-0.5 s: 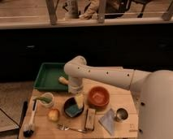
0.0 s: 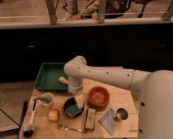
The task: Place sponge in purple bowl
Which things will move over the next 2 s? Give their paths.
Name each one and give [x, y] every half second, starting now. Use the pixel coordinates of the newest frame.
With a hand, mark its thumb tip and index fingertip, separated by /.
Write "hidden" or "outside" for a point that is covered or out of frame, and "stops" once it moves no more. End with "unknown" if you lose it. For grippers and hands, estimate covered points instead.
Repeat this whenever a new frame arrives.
human hand: [73, 18]/[71, 19] [68, 17]/[66, 19] [69, 17]/[66, 18] outside outside

